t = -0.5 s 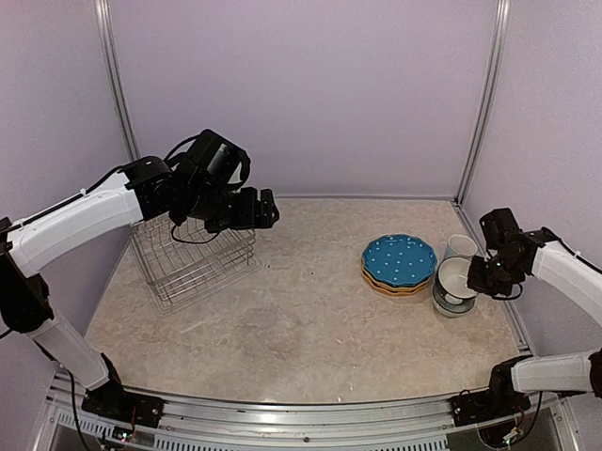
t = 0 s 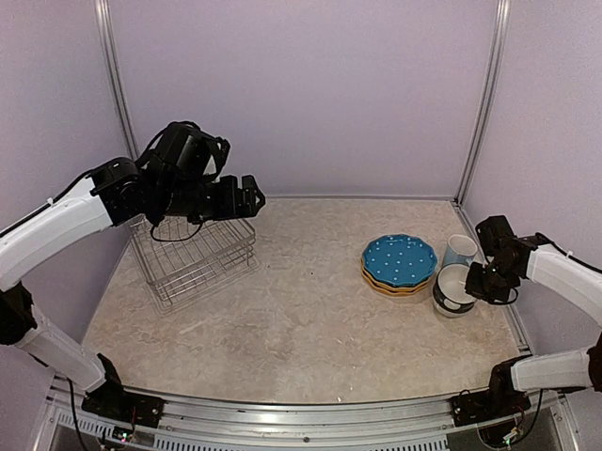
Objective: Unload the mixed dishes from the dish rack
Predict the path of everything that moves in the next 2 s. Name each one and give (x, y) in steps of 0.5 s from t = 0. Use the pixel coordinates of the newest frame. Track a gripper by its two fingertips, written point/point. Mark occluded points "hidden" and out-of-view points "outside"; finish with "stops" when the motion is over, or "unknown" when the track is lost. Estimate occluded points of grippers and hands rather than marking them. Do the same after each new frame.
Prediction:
robot's left gripper: (225, 207)/(264, 201) (202, 191)/(243, 183) (144, 153)/(184, 138) (87, 136)/(120, 113) (68, 135)/(99, 110)
robot's right gripper: (476, 293)/(479, 293) (472, 276)/(492, 285) (465, 206)/(496, 216) (499, 159)/(529, 164) (519, 151)/(550, 159)

